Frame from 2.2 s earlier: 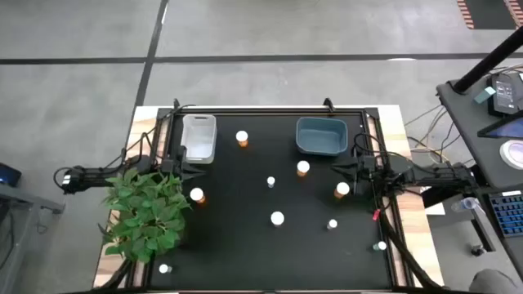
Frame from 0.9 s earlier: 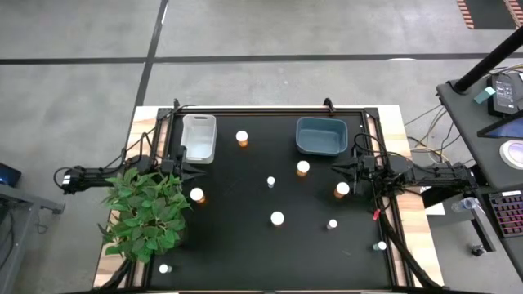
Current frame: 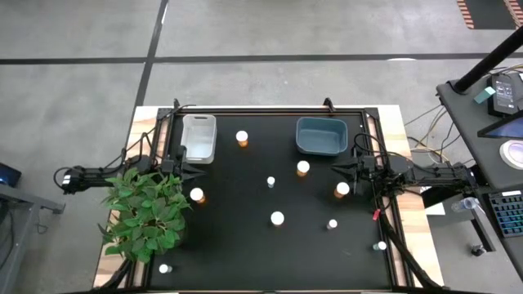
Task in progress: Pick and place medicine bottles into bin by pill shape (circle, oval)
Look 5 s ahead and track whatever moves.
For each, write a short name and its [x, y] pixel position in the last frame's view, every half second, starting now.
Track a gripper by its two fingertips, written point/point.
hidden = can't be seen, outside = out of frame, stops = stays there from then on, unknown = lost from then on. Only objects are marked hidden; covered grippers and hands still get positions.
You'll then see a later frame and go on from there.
left gripper: [206, 172]/[206, 173] [206, 172]/[206, 173] [206, 172]/[206, 173] [206, 172]/[206, 173] [204, 170]/[204, 171] [199, 164]/[199, 165] [185, 155]/[185, 156] [177, 139]/[177, 141] [178, 134]/[178, 136] [180, 134]/[180, 136] [185, 133]/[185, 134]
right gripper: [331, 167]/[331, 168] [331, 167]/[331, 168] [332, 167]/[332, 168] [332, 166]/[332, 167] [333, 158]/[333, 160] [336, 150]/[336, 153] [340, 145]/[339, 147] [345, 138]/[344, 140] [333, 137]/[332, 139] [315, 139]/[314, 141] [293, 140]/[293, 143]

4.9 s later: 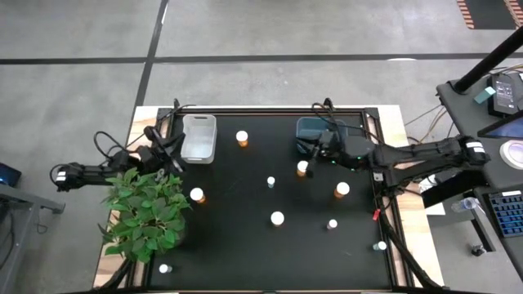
right gripper: [296, 137]/[295, 140] [284, 149]/[283, 152] [282, 158]/[282, 161] [283, 164]/[283, 169] [285, 164]/[284, 173] [280, 164]/[280, 175] [272, 159]/[272, 175] [267, 163]/[267, 179] [267, 171]/[269, 186] [271, 174]/[273, 189] [270, 179]/[271, 188]

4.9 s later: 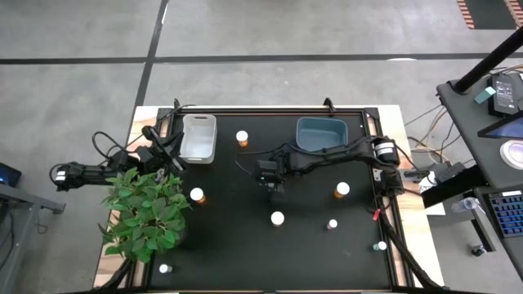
small light-blue bottle with white cap: [270, 182] [270, 182] [271, 181] [274, 172] [278, 160] hidden hidden hidden hidden hidden [306, 130]
right gripper: [270, 178]/[271, 189] [270, 180]/[271, 187] [271, 180]/[272, 186] [274, 171]/[274, 177] [283, 153]/[282, 160] [295, 141]/[294, 147] [308, 128]/[306, 135] [310, 126]/[307, 133] [309, 126]/[305, 135] [308, 125]/[304, 136] [307, 126]/[303, 139]

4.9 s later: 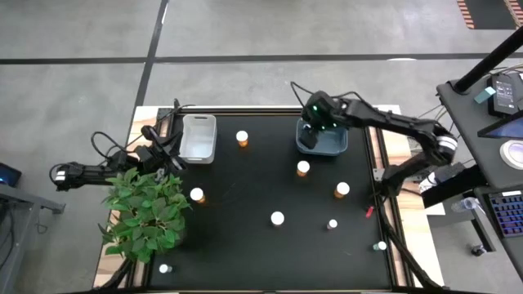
left gripper: [182, 130]/[182, 131] [192, 135]/[194, 137] [202, 139]/[203, 141] [221, 140]/[221, 143] [243, 140]/[243, 143] [255, 140]/[256, 143] [253, 137]/[253, 143] [251, 134]/[250, 144] [248, 131]/[248, 145] stops
right gripper: [307, 124]/[302, 137] [306, 133]/[304, 145] [315, 141]/[315, 144] [322, 144]/[321, 145] [322, 143]/[322, 144] [323, 142]/[323, 144] [323, 141]/[323, 145] [323, 140]/[322, 148] stops

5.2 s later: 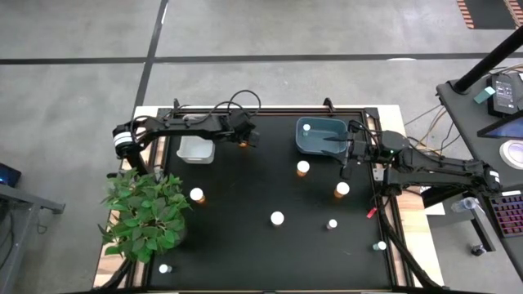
left gripper: [246, 131]/[248, 146] [245, 132]/[247, 147] [244, 133]/[247, 147] [244, 133]/[247, 147] [244, 134]/[248, 147] [244, 135]/[248, 146] [244, 136]/[248, 145] [243, 135]/[246, 145] [234, 130]/[236, 140] [210, 122]/[213, 131] [205, 122]/[208, 131]

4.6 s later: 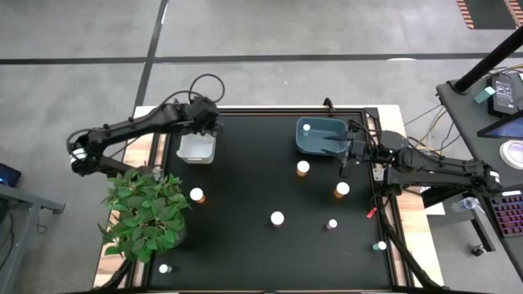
left gripper: [205, 120]/[208, 130] [205, 122]/[208, 132] [204, 124]/[207, 134] [203, 126]/[207, 136] [204, 124]/[210, 137] [204, 121]/[213, 137] [207, 119]/[216, 136] [214, 122]/[220, 136] stops
right gripper: [324, 137]/[321, 149] [324, 137]/[321, 149] [324, 137]/[321, 149] [324, 137]/[321, 149] [324, 137]/[321, 148] [324, 136]/[321, 147] [324, 135]/[321, 146] [325, 134]/[322, 143] [324, 141]/[322, 146] [322, 161]/[322, 165] [322, 191]/[325, 196]

